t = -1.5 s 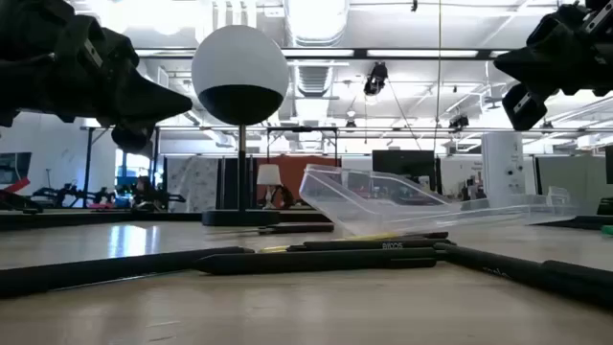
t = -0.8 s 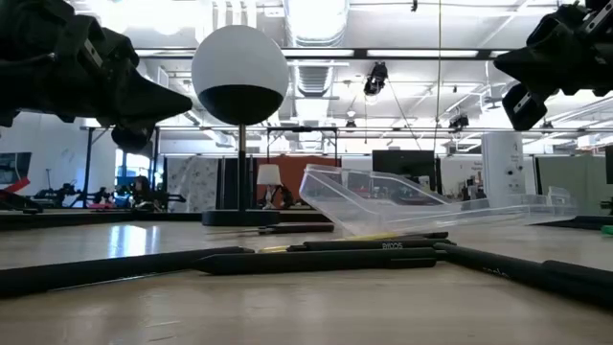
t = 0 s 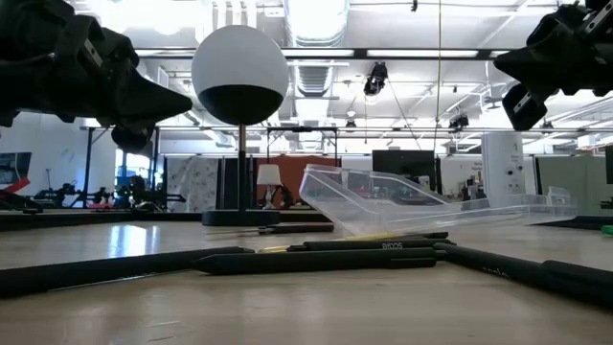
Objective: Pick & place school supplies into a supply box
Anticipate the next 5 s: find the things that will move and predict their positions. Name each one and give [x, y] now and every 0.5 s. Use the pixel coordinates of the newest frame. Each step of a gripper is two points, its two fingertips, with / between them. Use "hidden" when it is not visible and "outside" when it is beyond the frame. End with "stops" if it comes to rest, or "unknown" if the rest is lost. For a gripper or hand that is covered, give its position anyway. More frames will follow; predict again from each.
clear plastic supply box: [429, 202] [429, 202] [429, 202] [429, 202] [429, 202] [429, 202] [429, 202] [429, 202] [452, 203] [459, 203] [460, 202]
green pen: [609, 230] [609, 230] [609, 230] [609, 230] [609, 230] [609, 230] [609, 230] [609, 230] [609, 230] [597, 230] [583, 217]
robot's right gripper: [496, 63]/[495, 64] [493, 53]/[492, 54] [472, 66]/[472, 67] [484, 131]/[486, 134] [537, 179]/[556, 185] [580, 198]/[592, 192] outside outside outside outside [570, 207]/[576, 206]

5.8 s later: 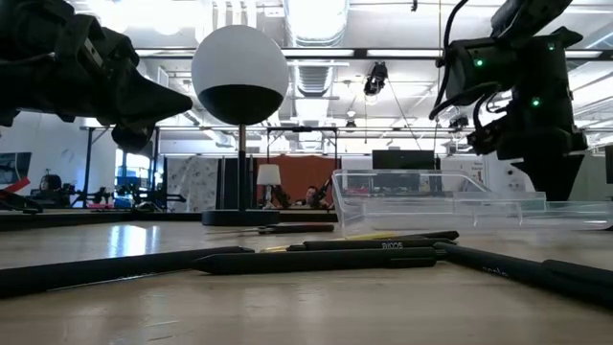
green pen: [567, 215] [516, 187] [450, 159] [418, 151] [416, 162] [410, 171] [406, 174] [406, 173] [406, 172] stops
robot's left gripper: [192, 106]/[192, 105] [192, 107]/[191, 106] [192, 107]/[191, 106] [192, 107]/[191, 106] [192, 107]/[191, 106] [192, 107]/[191, 106] [196, 102]/[196, 101] [243, 51]/[244, 50] [318, 115]/[318, 115] [366, 116]/[367, 115] [370, 158]/[371, 158]
robot's right gripper: [554, 215]/[559, 211] [504, 182]/[506, 181] [416, 127]/[416, 127] [400, 149]/[399, 149] [401, 157]/[394, 156] [395, 167]/[391, 166] [392, 163]/[388, 165] [392, 163]/[388, 165] [395, 164]/[390, 166] [381, 143]/[376, 148] [376, 148]/[372, 150]

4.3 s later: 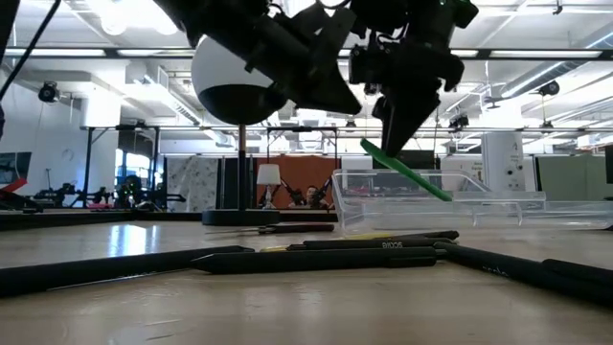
green pen: [406, 171] [403, 172] [399, 174] [396, 176] [399, 194] [403, 212] [404, 219] stops
robot's left gripper: [362, 112]/[363, 111] [373, 133]/[373, 132] [374, 137]/[374, 137] [378, 142]/[378, 142] [366, 165]/[367, 165] [388, 167]/[388, 166] [333, 181]/[333, 181] [274, 210]/[291, 207] [266, 206]/[286, 203] [271, 205]/[292, 201] [275, 211]/[293, 208]
robot's right gripper: [389, 154]/[385, 159] [377, 144]/[373, 149] [399, 164]/[393, 166] [393, 167]/[388, 169] [388, 166]/[384, 167] [405, 168]/[400, 169] [422, 141]/[421, 142] [440, 150]/[441, 150] stops

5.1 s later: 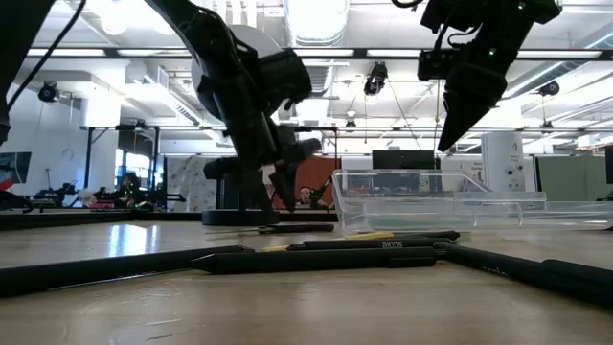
clear plastic supply box: [460, 202] [460, 202] [460, 202] [460, 202] [460, 202] [460, 202] [456, 195] [452, 187] [450, 178] stops
green pen: [404, 219] [404, 219] [404, 219] [404, 219] [404, 219] [404, 219] [412, 224] [417, 228] [414, 227] stops
black and red scissors: [285, 229] [281, 228] [276, 227] [287, 183] [308, 111] [382, 127] [407, 164] [428, 199] [433, 219] [433, 221] [443, 226]
robot's left gripper: [272, 219]/[291, 217] [271, 236]/[285, 236] [267, 244]/[269, 244] [271, 197]/[272, 197] [328, 114]/[328, 114] [392, 129]/[393, 129] [435, 164]/[436, 164] [440, 166]/[443, 167] [409, 175]/[411, 175] [399, 213]/[402, 214] [397, 161]/[400, 161]
robot's right gripper: [441, 151]/[442, 151] [442, 151]/[443, 152] [461, 158]/[460, 158] [459, 158]/[459, 157] [445, 144]/[451, 143] [452, 110]/[462, 111] [459, 112]/[468, 112] [463, 120]/[473, 120] stops

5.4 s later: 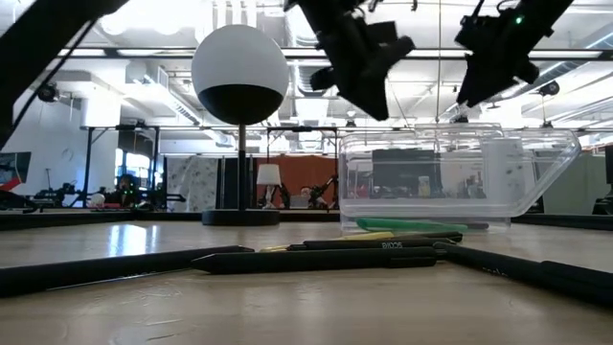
robot's left gripper: [381, 121]/[384, 121] [340, 97]/[343, 95] [312, 87]/[314, 85] [316, 83]/[318, 81] [311, 87]/[314, 84] [311, 87]/[313, 84] [319, 68]/[321, 65] stops
robot's right gripper: [458, 102]/[467, 105] [465, 53]/[466, 68] [484, 23]/[474, 46] [479, 56]/[470, 78] [478, 76]/[470, 98] [478, 76]/[470, 97] [478, 76]/[470, 97] [478, 76]/[470, 97] [482, 72]/[473, 94] stops

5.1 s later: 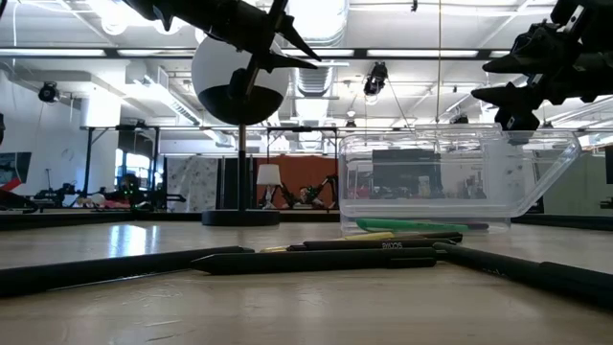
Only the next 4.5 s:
pink translucent pen: hidden hidden hidden hidden hidden hidden hidden hidden [187, 175] [318, 124]
robot's left gripper: [320, 67]/[322, 63] [322, 67]/[324, 64] [327, 61]/[329, 57] [327, 62]/[329, 58] [229, 125]/[235, 111] [9, 166]/outside outside outside [197, 174]/[197, 174] [330, 120]/[330, 120]
robot's right gripper: [482, 72]/[473, 94] [482, 72]/[473, 94] [476, 76]/[469, 97] [460, 56]/[457, 78] [449, 83]/[450, 104] [449, 109]/[450, 130] [446, 97]/[448, 117] [451, 68]/[454, 83] [476, 106]/[479, 119] [480, 128]/[489, 136]

